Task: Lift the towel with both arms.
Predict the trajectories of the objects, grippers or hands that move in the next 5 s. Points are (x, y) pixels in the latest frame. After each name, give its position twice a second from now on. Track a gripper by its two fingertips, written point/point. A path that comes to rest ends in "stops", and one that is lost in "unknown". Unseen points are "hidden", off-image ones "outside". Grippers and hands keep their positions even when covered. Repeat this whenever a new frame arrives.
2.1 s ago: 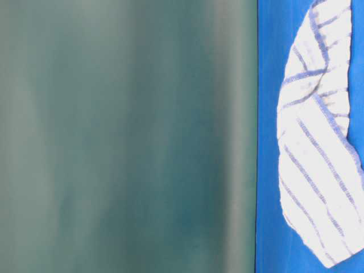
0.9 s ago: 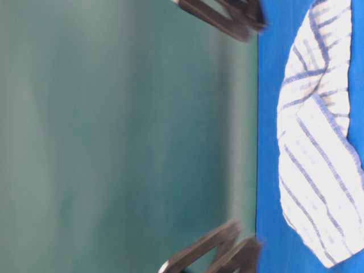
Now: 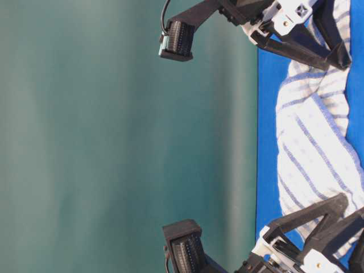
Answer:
white towel with blue stripes: (319, 142) (317, 139) (270, 156) (223, 173) (138, 173) (107, 175) (167, 165) (262, 146) (317, 135) stops
right gripper: (327, 68)/(348, 67) (332, 72)/(338, 71) (235, 75)/(240, 74) (138, 79)/(142, 77) (39, 80)/(43, 78) (4, 81)/(7, 79) (46, 80)/(50, 78) (114, 79)/(119, 77) (194, 80)/(204, 78) (291, 84)/(311, 84) (331, 91)/(355, 94)
left gripper: (345, 197)/(363, 208) (351, 200)/(357, 204) (240, 216)/(246, 220) (129, 232)/(134, 236) outside outside outside outside (196, 228)/(210, 233) (286, 227)/(312, 228) (309, 224)/(344, 222)

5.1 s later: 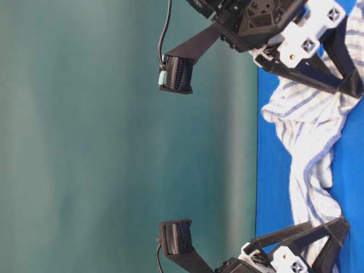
white towel with blue stripes: (317, 136) (315, 138) (298, 143) (199, 141) (94, 140) (57, 142) (164, 151) (338, 166) stops
right gripper: (336, 93)/(360, 96) (342, 99)/(348, 97) (275, 91)/(280, 89) (123, 76)/(127, 74) (29, 67)/(31, 65) outside outside (22, 72)/(37, 69) (154, 78)/(172, 72) (258, 83)/(275, 76) (320, 88)/(331, 83)
left gripper: (311, 224)/(347, 221) (323, 219)/(329, 221) (281, 232)/(286, 236) (166, 247)/(171, 250) (52, 253)/(58, 256) (8, 253)/(13, 256) (23, 254)/(29, 258) (55, 256)/(62, 261) (167, 259)/(177, 263) (256, 262)/(270, 266) (307, 265)/(329, 270)

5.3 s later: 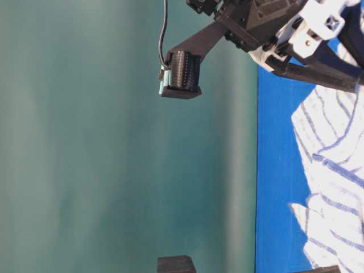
white towel with blue stripes: (338, 169) (269, 169) (201, 169) (108, 167) (38, 173) (81, 156) (294, 89) (326, 105) (333, 108) stops
right gripper: (356, 91)/(363, 86) (257, 93)/(264, 89) (159, 95)/(165, 92) (69, 98)/(74, 95) outside outside outside (80, 46)/(87, 43) (195, 15)/(205, 11) (315, 7)/(333, 1) (341, 9)/(359, 5)
left gripper: (338, 267)/(363, 272) (237, 267)/(256, 272) (137, 267)/(148, 271) (44, 271)/(51, 272) outside outside outside (58, 225)/(82, 221) (176, 200)/(191, 205) (301, 188)/(331, 192) (333, 189)/(359, 192)

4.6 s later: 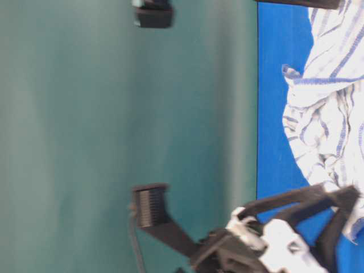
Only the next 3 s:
white towel with blue stripes: (333, 108) (333, 107) (331, 107) (222, 125) (113, 142) (52, 154) (60, 158)
right gripper: (336, 7)/(355, 0) (342, 10)/(360, 6) (347, 13)/(363, 11) outside outside outside outside
left gripper: (323, 187)/(358, 191) (335, 190)/(360, 193) (347, 193)/(362, 195) outside outside outside outside

